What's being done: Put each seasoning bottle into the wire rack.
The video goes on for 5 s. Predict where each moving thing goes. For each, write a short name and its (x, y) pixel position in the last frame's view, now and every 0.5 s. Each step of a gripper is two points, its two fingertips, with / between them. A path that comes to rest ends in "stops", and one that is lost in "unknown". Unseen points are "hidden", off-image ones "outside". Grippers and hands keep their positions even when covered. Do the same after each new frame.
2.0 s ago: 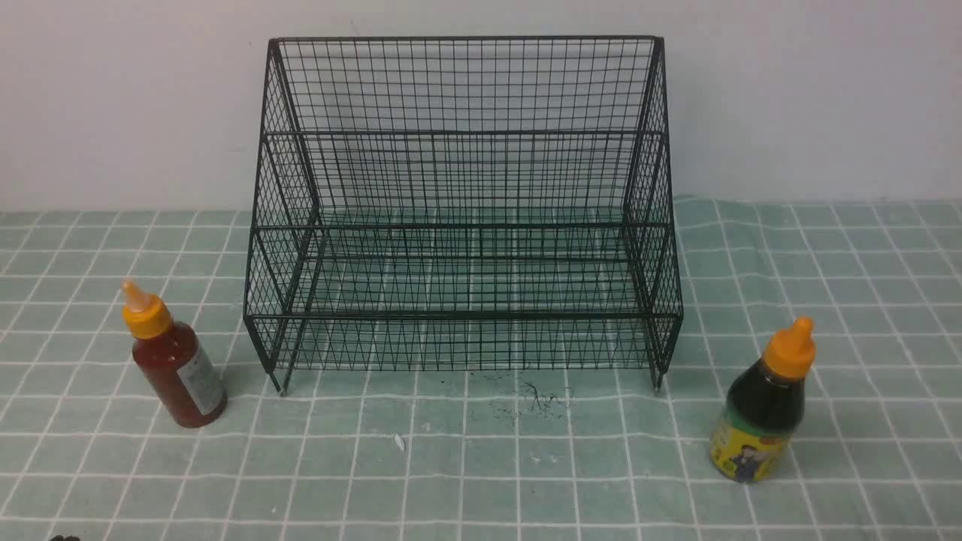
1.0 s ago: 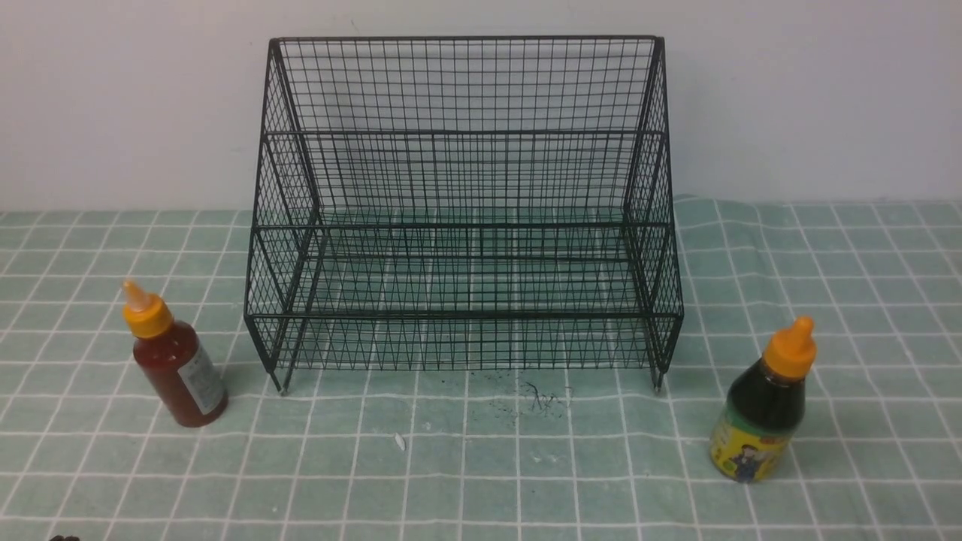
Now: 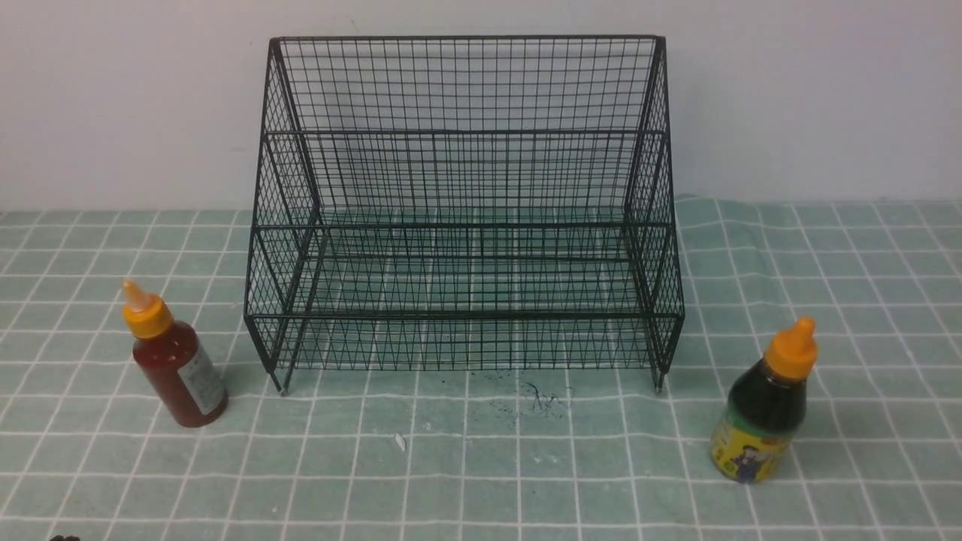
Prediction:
dark sauce bottle with yellow-green label: (762, 409) (762, 409) (762, 409) (706, 364) (651, 319) (587, 261) (569, 272) stops
robot's right gripper: outside outside (816, 330)/(870, 317) (761, 375)/(797, 366) (665, 268)/(703, 249) (571, 180)/(606, 164) (548, 243)/(585, 226) outside outside outside outside

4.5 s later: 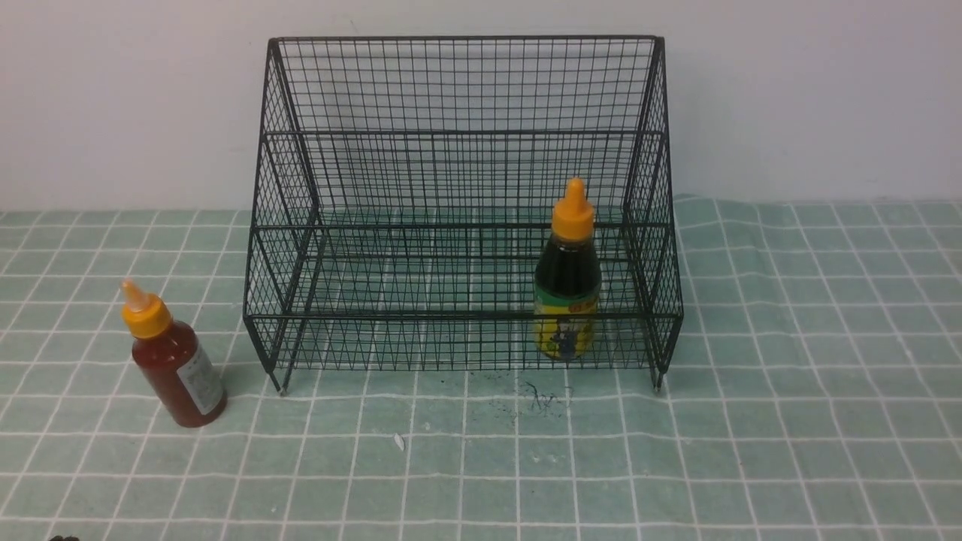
red sauce bottle with orange cap: (176, 361) (176, 361) (176, 361) (176, 361) (176, 361) (176, 361) (176, 361) (176, 361) (176, 361) (177, 338) (182, 228)
robot's left gripper: outside outside outside outside outside outside outside (117, 281)/(117, 281) (117, 303)/(152, 305) (104, 307)/(177, 313) (92, 235)/(132, 238)

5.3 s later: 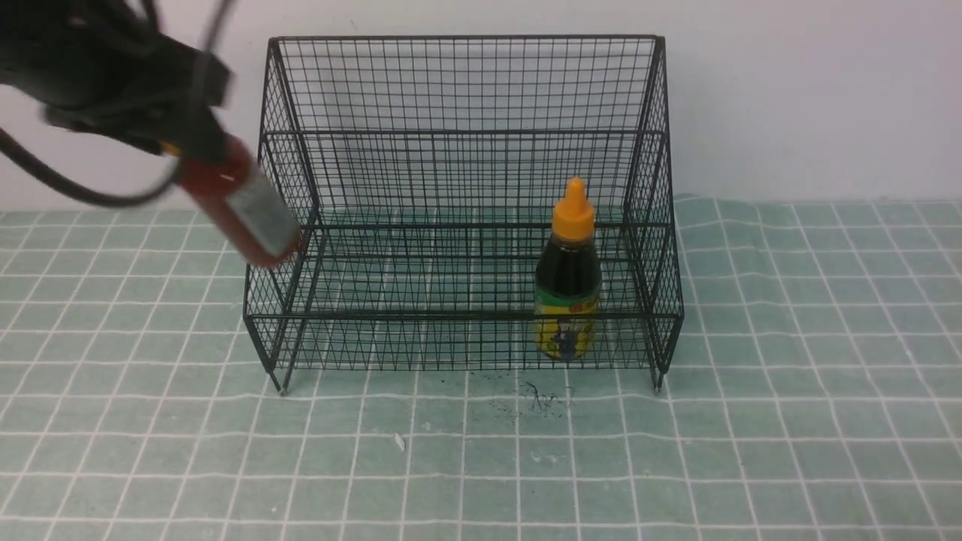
red sauce bottle with orange cap: (231, 192) (325, 240) (352, 280) (356, 287) stops
robot's left gripper: (156, 139)/(198, 144) (305, 178)/(340, 191) (330, 232)/(363, 243) (317, 262)/(379, 282) (287, 116)/(290, 117) (52, 198)/(52, 198) outside (27, 503)/(27, 503) outside outside outside

